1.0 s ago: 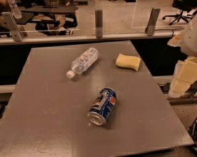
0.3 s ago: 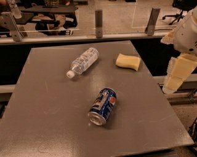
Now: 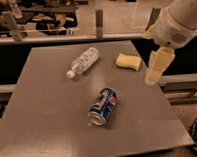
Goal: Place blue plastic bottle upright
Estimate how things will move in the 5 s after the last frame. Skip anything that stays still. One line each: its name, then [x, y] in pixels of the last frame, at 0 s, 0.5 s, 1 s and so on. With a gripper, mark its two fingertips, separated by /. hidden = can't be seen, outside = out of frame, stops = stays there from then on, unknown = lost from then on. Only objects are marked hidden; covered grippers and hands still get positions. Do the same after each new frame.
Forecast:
clear plastic bottle with blue label: [84, 62] [84, 62] [84, 62] [84, 62] [84, 62] [84, 62] [84, 62] [83, 62] [81, 61] [72, 56] [61, 53]
robot gripper with yellow fingers: [149, 83]/[143, 37] [124, 72]/[117, 29] [104, 65]/[93, 30] [93, 66]/[76, 34] [93, 69]/[70, 41] [94, 72]/[68, 49] [94, 72]/[69, 56] [87, 70]/[73, 60] [83, 69]/[70, 59] [74, 64]/[63, 53] [62, 60]/[54, 47]

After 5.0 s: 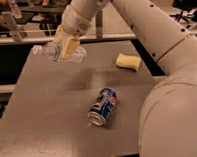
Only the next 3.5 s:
clear plastic bottle with blue label: [61, 53] [55, 52] [53, 51] [53, 50] [52, 51] [50, 52] [48, 55] [47, 56]
robot gripper with yellow fingers: [62, 60]/[54, 47] [55, 58]/[50, 45] [50, 56]/[49, 44] [48, 54]/[50, 43] [46, 54]/[50, 44] [44, 55]/[48, 45] [42, 57]/[46, 48] [41, 58]/[45, 49]

